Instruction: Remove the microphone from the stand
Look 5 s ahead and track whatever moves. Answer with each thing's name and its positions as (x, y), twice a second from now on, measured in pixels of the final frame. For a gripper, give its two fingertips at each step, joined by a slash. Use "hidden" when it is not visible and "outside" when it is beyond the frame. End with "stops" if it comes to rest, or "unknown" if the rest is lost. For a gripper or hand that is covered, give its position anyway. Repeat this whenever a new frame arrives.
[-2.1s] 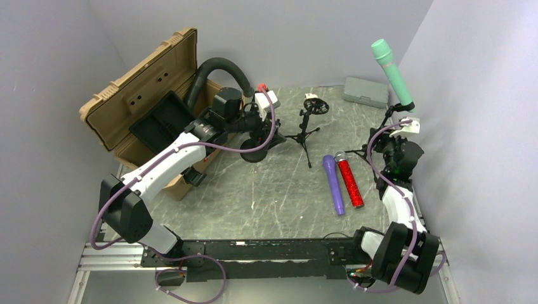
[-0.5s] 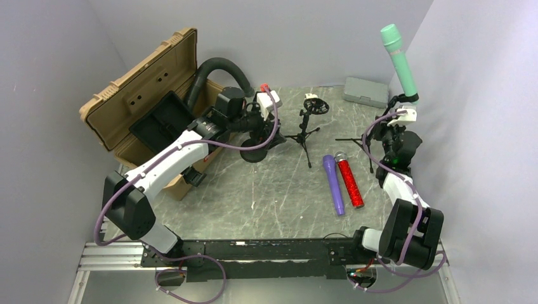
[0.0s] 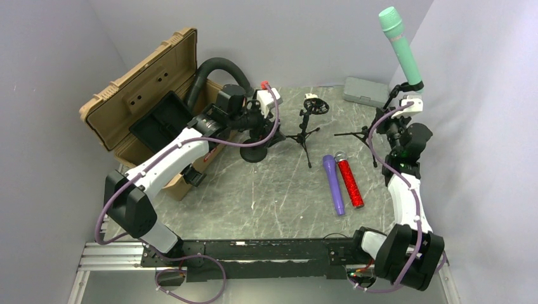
mint green microphone: (400, 45) (368, 59) (335, 73) (303, 88) (280, 103) (269, 112) (266, 113) (268, 113) (269, 112) (270, 109) (269, 105)
black tripod microphone stand with clip: (378, 123) (355, 133) (332, 144) (309, 154) (292, 161) (287, 162) (287, 162) (287, 161) (287, 161) (287, 159) (289, 157)
robot's left gripper: (273, 118)/(285, 138) (265, 112)/(278, 132) (252, 104)/(267, 124) (225, 108)/(241, 129) (221, 116)/(235, 141) (236, 110)/(245, 139) (245, 103)/(252, 135) (267, 105)/(270, 134) (279, 101)/(280, 129) (283, 107)/(283, 118) (281, 103)/(281, 114)
robot's right gripper: (378, 107)/(381, 107) (359, 115)/(361, 114) (332, 129)/(334, 128) (304, 145)/(305, 143) (281, 155)/(282, 152) (277, 158)/(278, 156) (277, 156)/(278, 154) (278, 155)/(279, 153) (278, 155)/(279, 153) (279, 154)/(280, 152) (283, 149)/(284, 147)

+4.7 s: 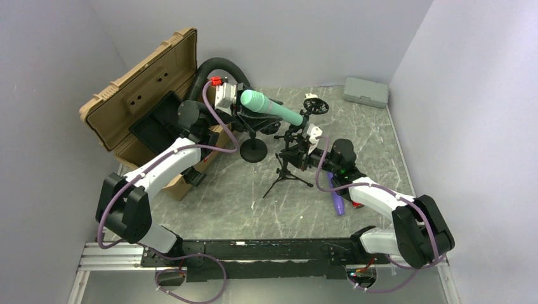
mint green microphone: (271, 107) (266, 105) (257, 104) (248, 104) (244, 110) (240, 116) (249, 120) (258, 123) (258, 123) (264, 122) (305, 122)
robot's left gripper: (282, 106)/(283, 117) (277, 106)/(278, 118) (263, 98)/(264, 110) (256, 102)/(258, 112) (249, 106)/(252, 116) (247, 114)/(249, 125) (260, 126)/(260, 136) (270, 126)/(270, 136) (271, 128)/(271, 138) (270, 122)/(269, 149) (256, 118)/(259, 148)
robot's right gripper: (280, 153)/(281, 151) (286, 145)/(287, 143) (284, 152)/(287, 146) (283, 162)/(294, 147) (295, 158)/(309, 138) (304, 161)/(316, 134) (285, 148)/(288, 120) (265, 156)/(264, 134) (264, 150)/(264, 140) (268, 147)/(269, 138) (318, 122)/(324, 114)

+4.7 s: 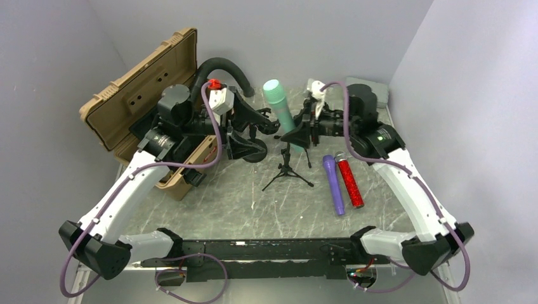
mint green microphone: (282, 113) (322, 128) (361, 142) (371, 153) (368, 163) (366, 174) stops
robot's left gripper: (265, 119)/(265, 148) (251, 119)/(256, 150) (241, 129)/(248, 159) (240, 134)/(247, 163) (240, 134)/(246, 164) (239, 135)/(246, 165) (239, 136)/(245, 166) (239, 139)/(246, 168) (249, 133)/(257, 158) (276, 127)/(281, 151) (290, 134)/(294, 153)
robot's right gripper: (281, 137)/(283, 128) (341, 117)/(349, 112) (366, 150)/(375, 149) (362, 178)/(369, 177) (363, 188)/(370, 186) (363, 189)/(370, 188) (362, 190)/(372, 188) (361, 192)/(375, 190) (367, 170)/(382, 167) (344, 145)/(356, 139) (329, 143)/(339, 134)

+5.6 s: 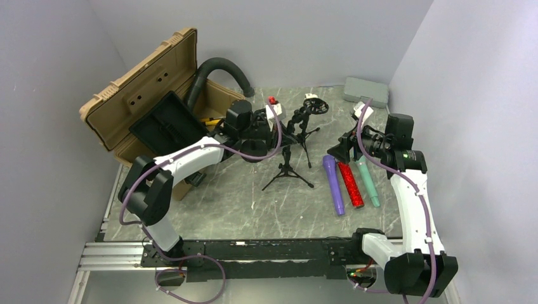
black tripod microphone stand with clip: (288, 157) (285, 153) (288, 132) (288, 122) (288, 120) (288, 121) (292, 124) (293, 124) (293, 126) (294, 131) (295, 138)
robot's left gripper: (297, 141)/(297, 142) (293, 137)/(293, 137) (293, 100)/(294, 101) (290, 99)/(291, 99) (289, 97)/(289, 98) (289, 98)/(290, 98) (282, 99)/(295, 115) (270, 111)/(275, 138) (286, 128)/(285, 145) (288, 137)/(288, 139) (291, 149)/(290, 151)
robot's right gripper: (328, 150)/(338, 140) (316, 149)/(324, 136) (291, 145)/(297, 132) (284, 138)/(289, 130) (283, 138)/(286, 133) (283, 139)/(284, 137) (289, 142)/(289, 141) (288, 148)/(288, 146) (288, 149)/(287, 148) (289, 152)/(289, 150) (291, 161)/(291, 159)

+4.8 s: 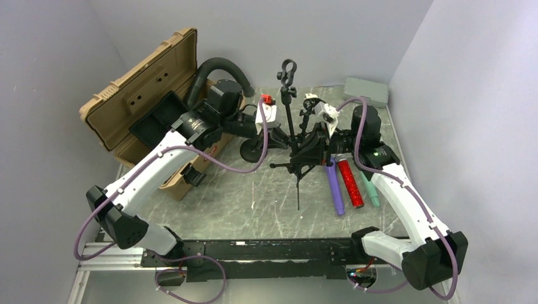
robot's left gripper: (289, 144)/(289, 147) (291, 151)/(290, 153) (291, 146)/(283, 152) (282, 121)/(277, 137) (269, 116)/(274, 145) (286, 123)/(287, 148) (287, 129)/(287, 141) (288, 135)/(288, 141) (288, 148)/(287, 154) (288, 150)/(286, 158) (282, 138)/(280, 163)

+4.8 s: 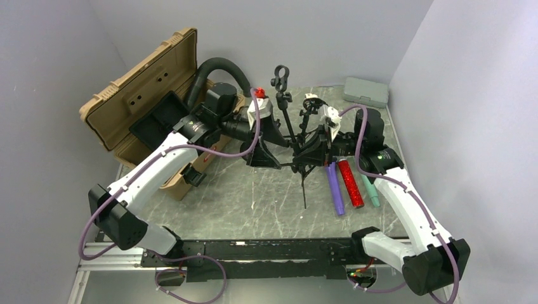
black tripod microphone stand with clip: (294, 137) (296, 135) (298, 134) (298, 135) (298, 140) (300, 143) (301, 146) (302, 146) (303, 145) (302, 147) (311, 135)
robot's left gripper: (287, 146)/(282, 166) (282, 127)/(284, 154) (287, 130)/(289, 148) (291, 137)/(291, 141) (290, 143)/(290, 147) (292, 146)/(291, 149) (297, 146)/(294, 156) (287, 132)/(287, 153) (272, 104)/(280, 133) (272, 99)/(281, 128) (267, 111)/(276, 138)
robot's right gripper: (293, 157)/(293, 155) (294, 154)/(294, 152) (294, 153)/(294, 151) (295, 154)/(295, 152) (295, 159)/(295, 157) (296, 161)/(296, 159) (297, 161)/(297, 159) (298, 159)/(298, 157) (299, 155)/(299, 153) (298, 147)/(299, 145) (307, 134)/(308, 132)

